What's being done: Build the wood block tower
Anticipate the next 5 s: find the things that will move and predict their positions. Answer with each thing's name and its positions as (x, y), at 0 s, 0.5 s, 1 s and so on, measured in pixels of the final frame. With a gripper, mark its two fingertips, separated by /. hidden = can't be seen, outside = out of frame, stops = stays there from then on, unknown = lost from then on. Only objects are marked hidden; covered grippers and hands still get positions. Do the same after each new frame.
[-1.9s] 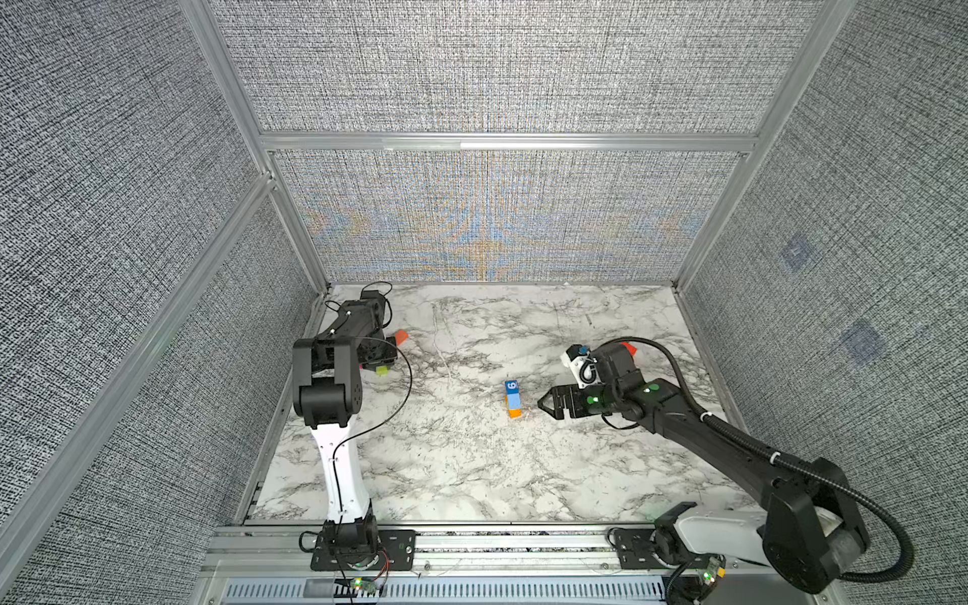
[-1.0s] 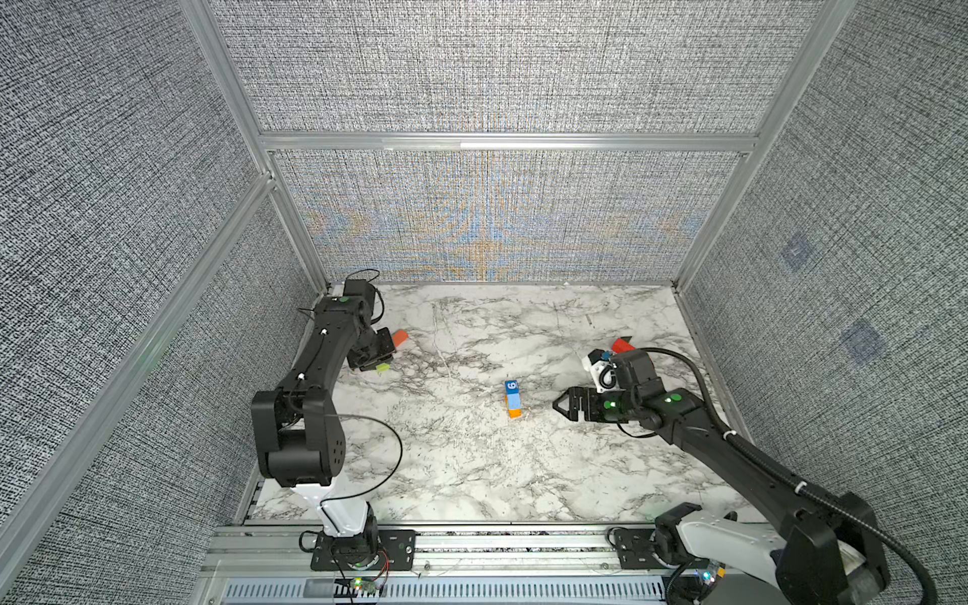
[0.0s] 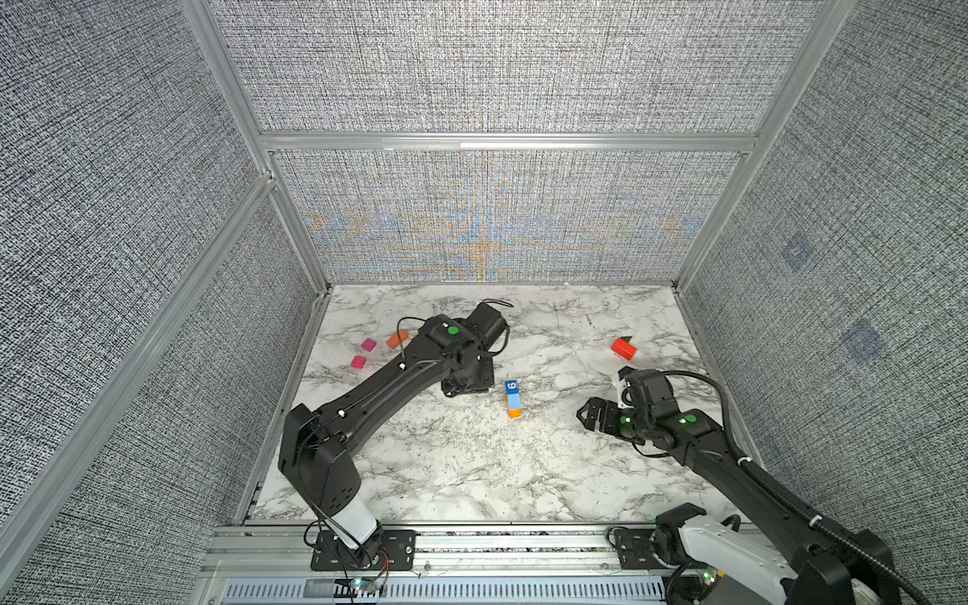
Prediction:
robot's left gripper: (467, 387)/(481, 386) (502, 400)/(516, 400) (513, 402)/(526, 402) (507, 403)/(519, 402) (508, 401)/(520, 400) (508, 401)/(520, 400) (509, 401)/(522, 400) (508, 401)/(521, 400) (507, 399)/(523, 398) (490, 397)/(522, 394) (419, 370)/(460, 360)
robot's right gripper: (578, 414)/(611, 425) (587, 409)/(620, 423) (592, 411)/(625, 428) (591, 411)/(623, 428) (591, 412)/(623, 430) (591, 412)/(623, 430) (590, 413)/(623, 431) (590, 414)/(622, 431) (589, 413)/(621, 430) (586, 410)/(618, 426) (576, 391)/(607, 401)

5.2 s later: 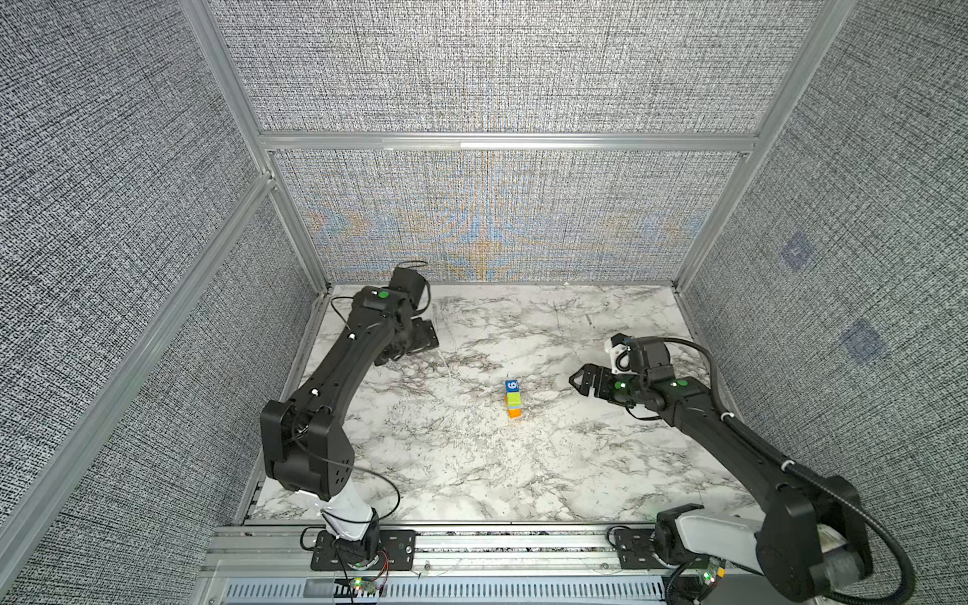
magenta cube: hidden (369, 345) (369, 345) (369, 345) (370, 344) (370, 344) (371, 343) (379, 334) (408, 335) (457, 354) (491, 369)
robot's left gripper: (389, 358)/(427, 346) (367, 341)/(394, 332) (355, 357)/(378, 348) (357, 356)/(376, 345) (362, 352)/(380, 340) (365, 346)/(378, 337) (367, 347)/(376, 341) (370, 335)/(381, 330) (399, 336)/(411, 333) (456, 353)/(469, 352) (487, 369)/(501, 369)
robot's right gripper: (570, 380)/(600, 389) (554, 369)/(582, 378) (550, 375)/(577, 384) (549, 375)/(576, 384) (548, 376)/(575, 385) (548, 375)/(575, 384) (548, 375)/(575, 385) (550, 371)/(577, 380) (568, 387)/(598, 395) (584, 411)/(616, 419) (591, 414)/(624, 425)

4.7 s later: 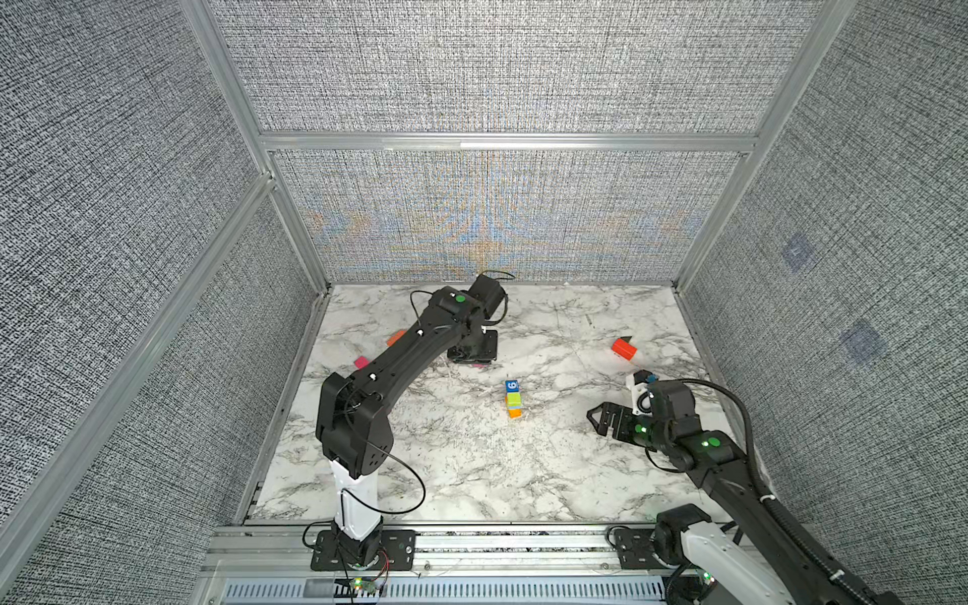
magenta cube: (479, 363) (499, 373) (512, 380) stops
robot's left gripper: (473, 360)/(486, 361) (494, 374)/(507, 374) (503, 379)/(516, 378) (506, 382)/(519, 380) (505, 385)/(517, 383) (506, 384)/(518, 382) (506, 383)/(519, 382) (502, 385)/(522, 382) (473, 366)/(508, 361) (405, 351)/(443, 338) (370, 354)/(398, 339)
robot's right gripper: (588, 414)/(620, 424) (592, 415)/(626, 426) (595, 414)/(629, 427) (596, 415)/(629, 429) (595, 416)/(629, 429) (595, 416)/(628, 430) (594, 417)/(627, 431) (593, 418)/(627, 431) (588, 415)/(620, 426) (577, 381)/(608, 391) (558, 351)/(588, 361)

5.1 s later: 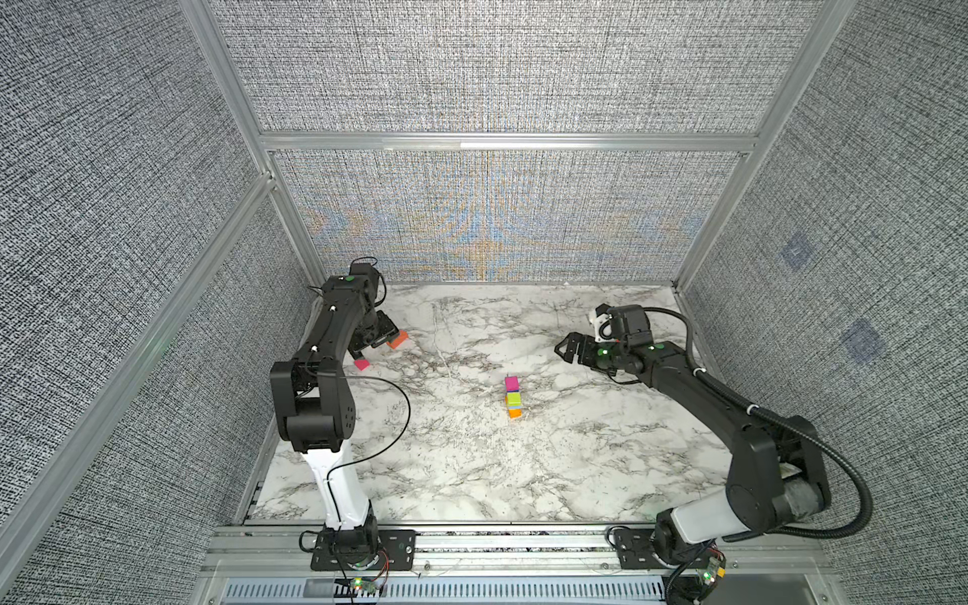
robot's left gripper: (365, 357)/(390, 342) (358, 358)/(379, 346) (354, 363)/(371, 352) (355, 368)/(370, 358) (357, 371)/(369, 363) (357, 363)/(367, 356) (354, 365)/(370, 355) (344, 375)/(361, 365) stops

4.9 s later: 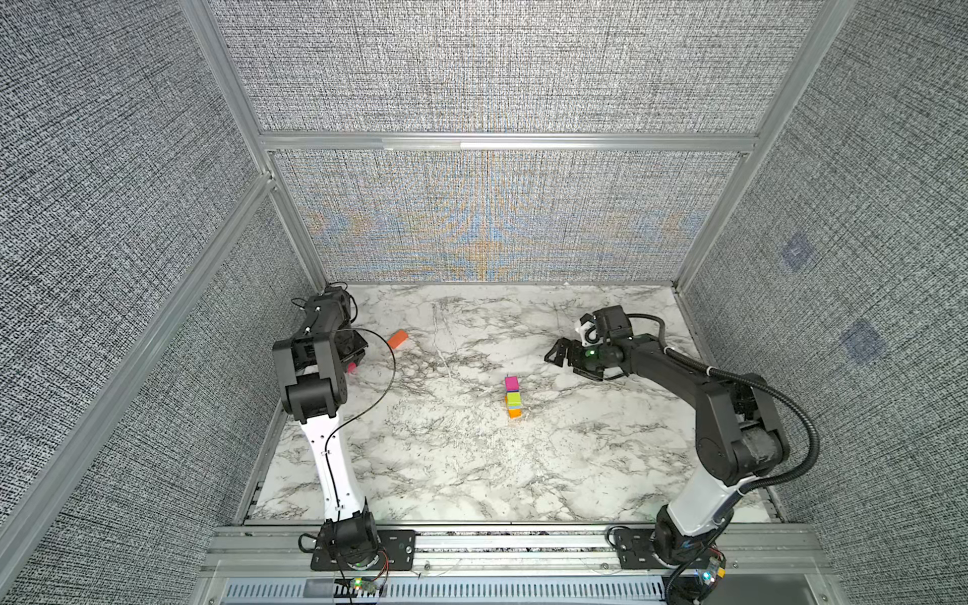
pinkish red cube: (349, 368) (358, 353) (399, 346) (448, 371) hidden hidden hidden hidden hidden hidden hidden
robot's left gripper: (346, 371)/(355, 365) (352, 358)/(362, 352) (394, 349)/(406, 346) (443, 373)/(456, 372) (480, 394)/(494, 393) (503, 397)/(515, 395) (510, 401)/(523, 399) stops
robot's right gripper: (545, 359)/(573, 370) (548, 357)/(576, 368) (561, 378)/(591, 389) (582, 402)/(614, 415) (588, 410)/(621, 427) (587, 405)/(620, 422) stops

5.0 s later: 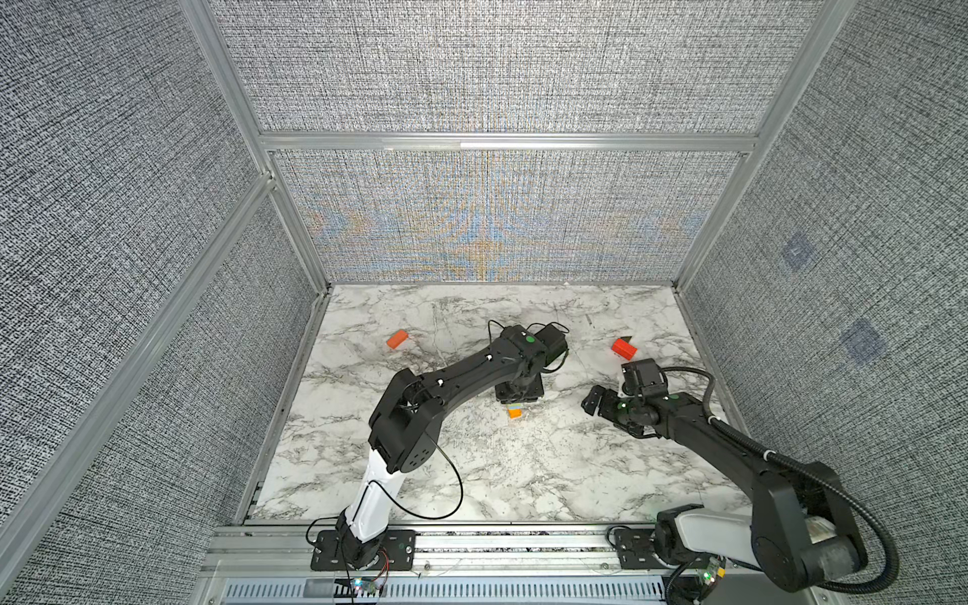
red rectangular block: (623, 349) (623, 349) (623, 349) (623, 349) (623, 349) (623, 349) (623, 349) (622, 349) (617, 351) (596, 353) (575, 355)
robot's left gripper: (508, 400)/(522, 398) (503, 401)/(526, 399) (468, 383)/(511, 379) (417, 376)/(460, 370) (402, 378)/(443, 371) (406, 380)/(446, 373) (407, 381)/(446, 372) (407, 383)/(445, 373) (403, 384)/(442, 375) (396, 394)/(437, 385) (393, 400)/(433, 389)
robot's right gripper: (582, 404)/(615, 421) (582, 405)/(614, 421) (587, 385)/(622, 399) (618, 348)/(651, 365) (616, 340)/(649, 358) (613, 339)/(643, 357) (611, 344)/(636, 358) (614, 346)/(631, 356) (607, 348)/(626, 356) (587, 349)/(608, 353) (561, 351)/(583, 352)

